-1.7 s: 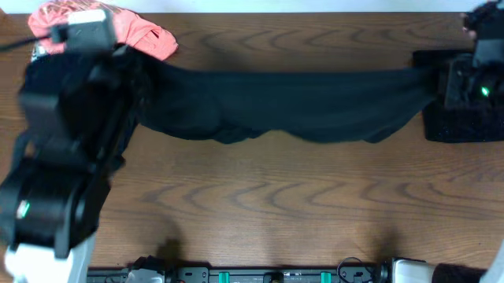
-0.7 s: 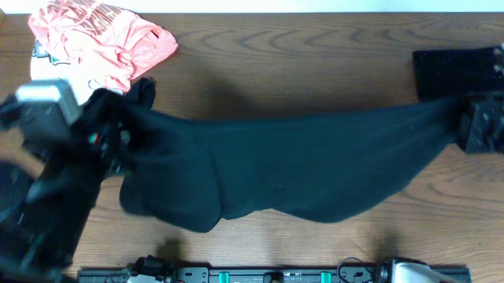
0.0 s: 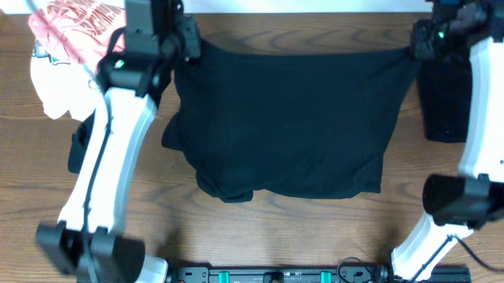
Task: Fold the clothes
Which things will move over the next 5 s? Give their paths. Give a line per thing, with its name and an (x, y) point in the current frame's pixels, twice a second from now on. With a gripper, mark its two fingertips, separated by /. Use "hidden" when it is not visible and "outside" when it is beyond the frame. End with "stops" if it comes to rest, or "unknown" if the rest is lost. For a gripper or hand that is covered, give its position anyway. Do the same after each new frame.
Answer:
robot's left gripper: (183, 23)/(184, 23) (200, 21)/(203, 21) (185, 38)/(222, 37) (166, 74)/(207, 73) (147, 118)/(193, 114) (145, 155)/(190, 148) (161, 191)/(199, 178) (174, 191)/(200, 182) (180, 194)/(201, 187) (195, 188)/(215, 182) (209, 183)/(228, 181)
robot's right gripper: (417, 46)/(417, 46) (397, 35)/(399, 35) (376, 37)/(413, 38) (372, 64)/(410, 68) (376, 77)/(416, 82) (391, 130)/(440, 137) (369, 165)/(407, 174) (362, 181)/(387, 188) (363, 182)/(379, 186) (360, 188)/(377, 193) (361, 182)/(375, 186)

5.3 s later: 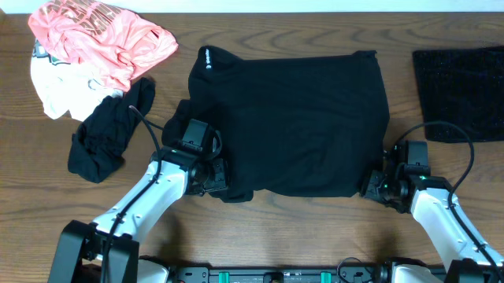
black t-shirt: (282, 126) (282, 126) (282, 126) (280, 127) (279, 132) (280, 139) stops
robot's left gripper: (209, 184)/(229, 181) (212, 183)/(227, 181) (218, 183)/(219, 183) (200, 178)/(201, 177) (171, 176)/(187, 173) (179, 193)/(200, 189) (182, 205)/(198, 201) (187, 207)/(202, 200) (189, 215)/(202, 206) (190, 212)/(203, 203) (194, 216)/(207, 207)
robot's right gripper: (364, 186)/(384, 194) (372, 182)/(384, 187) (375, 185)/(375, 185) (387, 167)/(387, 167) (405, 181)/(406, 182) (398, 174)/(412, 182) (392, 178)/(406, 186) (381, 182)/(404, 195) (375, 189)/(397, 202) (386, 190)/(411, 205) (383, 188)/(407, 202)

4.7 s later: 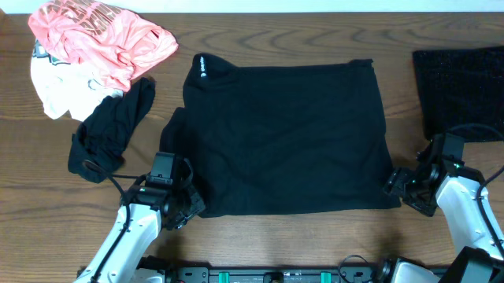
robot's left gripper: (190, 212)/(203, 203) (195, 214)/(208, 205) (202, 207)/(203, 207) (202, 194)/(203, 194) (195, 187)/(196, 187) (179, 188)/(180, 188) (178, 170)/(179, 170) (186, 160)/(187, 160) (184, 150)/(185, 150) (168, 151)/(200, 141) (172, 165)/(206, 155)
robot's right gripper: (388, 188)/(415, 203) (379, 191)/(397, 201) (383, 198)/(384, 198) (389, 191)/(389, 191) (393, 188)/(393, 188) (401, 176)/(401, 176) (403, 163)/(403, 163) (400, 156)/(400, 156) (393, 159)/(393, 159) (383, 148)/(406, 159) (379, 150)/(400, 160)

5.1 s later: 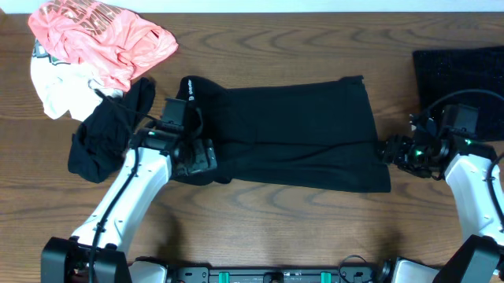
robot's left gripper: (176, 168)/(210, 160) (184, 157)/(217, 152) (183, 152)/(217, 147) (185, 163)/(220, 160) (204, 173)/(230, 165) (211, 176)/(230, 169) (222, 167)/(224, 166) (219, 159)/(221, 158) (216, 155)/(218, 155) (217, 141)/(219, 140) (215, 141)/(217, 140)
robot's right gripper: (377, 151)/(398, 159) (375, 150)/(397, 158) (374, 150)/(397, 158) (374, 150)/(398, 159) (374, 150)/(398, 159) (374, 151)/(398, 160) (374, 151)/(399, 160) (373, 151)/(399, 160) (373, 151)/(399, 161) (374, 153)/(395, 160) (353, 157)/(377, 160)

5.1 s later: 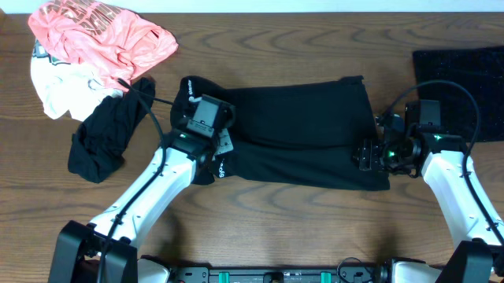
robot's right gripper: (353, 157)/(377, 160) (360, 148)/(386, 154) (364, 150)/(385, 155) (362, 152)/(379, 154) (362, 158)/(377, 160) (365, 164)/(380, 166) (369, 162)/(369, 162) (373, 145)/(373, 145) (370, 146)/(382, 147) (370, 152)/(377, 153) (375, 148)/(375, 148)

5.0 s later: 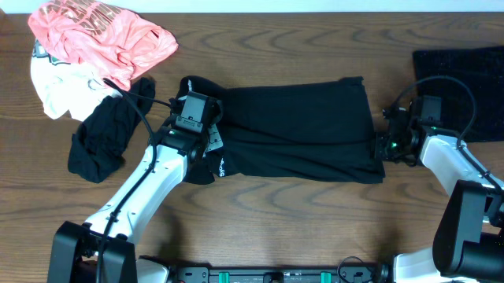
robot's left gripper: (202, 136)/(204, 135) (202, 134)/(205, 134) (176, 135)/(207, 126) (160, 93)/(198, 87) (167, 69)/(201, 65) (177, 77)/(208, 74) (173, 78)/(202, 75) (183, 80)/(195, 79) (189, 83)/(190, 83) stops
robot's right gripper: (375, 148)/(375, 148) (382, 119)/(382, 119) (365, 115)/(399, 118) (377, 77)/(416, 78) (354, 78)/(388, 74) (352, 79)/(385, 76) (346, 80)/(379, 75) (346, 80)/(376, 75) (346, 81)/(376, 77) (342, 87)/(365, 84) (340, 86)/(362, 83)

